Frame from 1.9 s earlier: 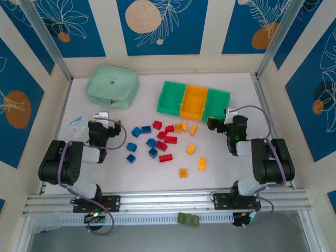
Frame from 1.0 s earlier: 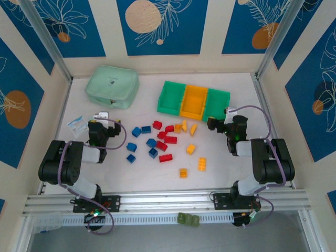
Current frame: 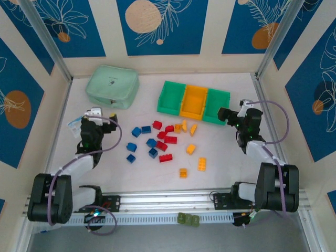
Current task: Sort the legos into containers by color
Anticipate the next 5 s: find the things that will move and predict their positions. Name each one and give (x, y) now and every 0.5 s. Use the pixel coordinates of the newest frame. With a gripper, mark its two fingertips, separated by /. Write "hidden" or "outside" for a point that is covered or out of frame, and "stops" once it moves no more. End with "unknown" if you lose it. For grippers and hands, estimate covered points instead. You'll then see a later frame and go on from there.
robot's left gripper: (92, 115)/(112, 114) (93, 121)/(110, 115) (114, 125)/(131, 121) (147, 126)/(164, 128) (165, 125)/(180, 128) (173, 125)/(184, 129) (175, 125)/(183, 128) (176, 126)/(182, 128) (173, 114)/(178, 116) (166, 92)/(171, 93) (169, 90)/(178, 92)
robot's right gripper: (223, 109)/(239, 113) (228, 112)/(241, 120) (210, 122)/(226, 128) (200, 133)/(217, 138) (201, 134)/(217, 140) (202, 134)/(218, 140) (202, 134)/(218, 140) (202, 134)/(218, 140) (199, 130)/(216, 135) (195, 124)/(212, 129) (192, 121)/(208, 125)

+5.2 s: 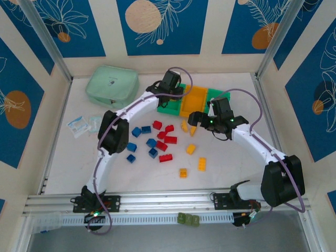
yellow sloped brick: (184, 125) (184, 125) (184, 125) (184, 125) (184, 126) (184, 126) hidden hidden hidden (166, 103) (166, 103)
robot's left gripper: (170, 90)/(179, 92) (174, 101)/(185, 102) (177, 124)/(188, 125) (180, 125)/(189, 125) (181, 128)/(187, 128) (181, 128)/(185, 128) (178, 117)/(182, 117) (168, 95)/(171, 95) (166, 94)/(172, 95) (169, 98)/(177, 99) (183, 122)/(193, 124)
robot's right gripper: (192, 120)/(208, 124) (196, 124)/(212, 129) (202, 135)/(217, 142) (202, 134)/(216, 141) (201, 134)/(216, 141) (201, 134)/(215, 141) (195, 131)/(209, 137) (191, 127)/(206, 132) (190, 123)/(205, 128) (195, 123)/(210, 129) (202, 133)/(217, 141)

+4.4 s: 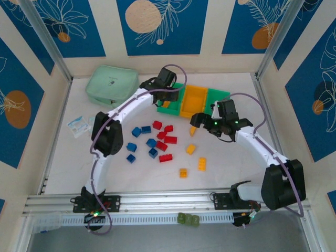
narrow yellow brick: (193, 130) hidden hidden hidden hidden hidden hidden (175, 102) hidden hidden (176, 102)
robot's left gripper: (167, 95)/(175, 96) (182, 118)/(192, 120) (186, 130)/(195, 132) (190, 131)/(195, 132) (190, 131)/(193, 132) (180, 115)/(183, 116) (168, 99)/(171, 99) (169, 98)/(175, 99) (170, 103)/(177, 104) (175, 129)/(183, 131) (179, 139)/(188, 142)
robot's right gripper: (193, 122)/(208, 128) (201, 131)/(216, 138) (204, 137)/(219, 145) (206, 138)/(220, 146) (205, 137)/(219, 145) (196, 134)/(210, 140) (188, 128)/(203, 133) (187, 124)/(202, 130) (189, 123)/(204, 128) (196, 133)/(211, 138) (201, 140)/(215, 148)

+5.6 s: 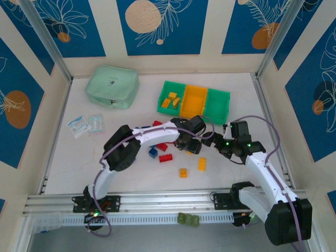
yellow rounded brick: (191, 149) (190, 149) hidden hidden hidden hidden (173, 106) stops
robot's left gripper: (187, 148)/(196, 151) (188, 148)/(192, 150) (177, 123)/(182, 125) (166, 96)/(171, 97) (165, 97)/(173, 99) (165, 110)/(174, 111) (172, 145)/(182, 147) (174, 167)/(185, 171) (177, 171)/(188, 176) (178, 172)/(186, 176) (177, 169)/(183, 171)
robot's right gripper: (203, 140)/(217, 148) (203, 140)/(217, 148) (197, 137)/(211, 143) (193, 131)/(207, 136) (191, 130)/(206, 136) (192, 132)/(208, 138) (197, 143)/(213, 150) (201, 154)/(216, 162) stops

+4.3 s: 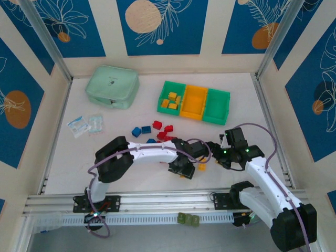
small yellow square brick: (183, 173) hidden hidden hidden hidden hidden (174, 93) stops
robot's left gripper: (177, 172)/(187, 176) (178, 172)/(185, 174) (173, 154)/(179, 156) (167, 109)/(172, 110) (167, 95)/(174, 95) (167, 95)/(176, 96) (173, 117)/(183, 119) (188, 144)/(199, 148) (193, 160)/(205, 165) (195, 160)/(208, 163) (195, 161)/(204, 164)
robot's right gripper: (201, 152)/(216, 161) (201, 152)/(216, 160) (200, 149)/(214, 157) (193, 132)/(207, 138) (192, 126)/(206, 132) (194, 124)/(208, 131) (200, 128)/(214, 136) (208, 137)/(223, 146) (221, 132)/(234, 145) (227, 130)/(237, 143) (226, 130)/(236, 143)

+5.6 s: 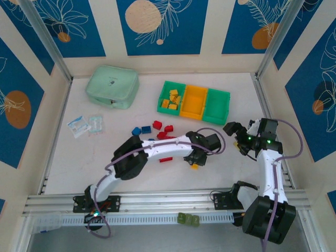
long yellow brick: (195, 163) (195, 163) (195, 163) (195, 163) (195, 163) (194, 162) hidden (168, 94) stops
robot's left gripper: (191, 159)/(198, 161) (181, 143)/(187, 144) (192, 151)/(200, 153) (191, 160)/(202, 163) (190, 161)/(200, 165) (191, 161)/(196, 163) (173, 113)/(179, 113) (167, 94)/(175, 95) (158, 89)/(173, 89) (137, 121)/(154, 123) (125, 141)/(143, 141)
robot's right gripper: (225, 130)/(235, 143) (216, 132)/(228, 144) (217, 133)/(229, 145) (221, 132)/(233, 144) (221, 132)/(232, 144) (221, 132)/(232, 144) (209, 135)/(222, 145) (195, 133)/(209, 139) (185, 136)/(202, 139) (169, 147)/(187, 144) (161, 160)/(178, 153)

